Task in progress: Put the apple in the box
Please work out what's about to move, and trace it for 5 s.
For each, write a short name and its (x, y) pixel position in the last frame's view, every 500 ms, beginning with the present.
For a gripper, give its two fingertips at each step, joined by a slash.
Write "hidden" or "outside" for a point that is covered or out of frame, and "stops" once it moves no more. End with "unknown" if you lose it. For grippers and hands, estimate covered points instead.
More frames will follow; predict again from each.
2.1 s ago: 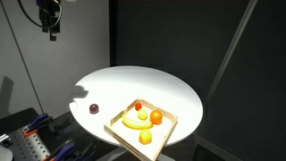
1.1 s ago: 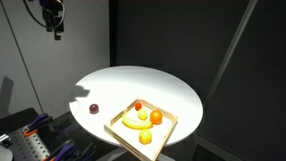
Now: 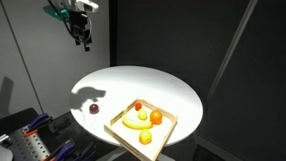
gripper: (87, 51)/(78, 46) (96, 63)/(88, 57) (98, 73)/(90, 68) (98, 74)/(90, 69) (98, 76)/(89, 71) (98, 86)/(90, 80) (100, 94)/(91, 88) (102, 101)/(95, 94) (99, 105)/(93, 99) (98, 108)/(92, 101) (98, 110)/(92, 104)

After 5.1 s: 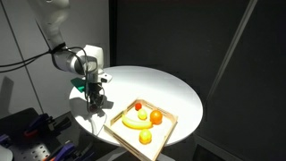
dark red apple: (94, 109) (94, 109) (92, 109) (90, 99) (97, 89) (107, 87) (117, 89) (124, 95) (130, 100) (134, 103) (137, 103)
gripper: (98, 111)/(92, 104) (97, 113)/(92, 107) (94, 113)/(90, 108) (92, 102)/(87, 98) (98, 91)/(94, 87) (109, 90)/(106, 85) (118, 92)/(116, 87) (125, 99)/(123, 94) (130, 104)/(129, 98) (134, 107)/(133, 101) (138, 106)/(135, 100)

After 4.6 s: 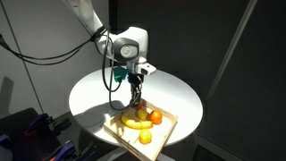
dark red apple: (135, 103) (137, 102) (136, 107) (135, 111) (134, 116) stops
gripper: (135, 107)/(134, 101) (138, 106)/(136, 100) (138, 108)/(135, 103) (137, 110)/(134, 102) (134, 107)/(130, 99) (123, 100)/(117, 93) (111, 95)/(105, 89) (102, 88)/(95, 82) (95, 77)/(87, 71) (93, 73)/(85, 68) (92, 71)/(84, 65)

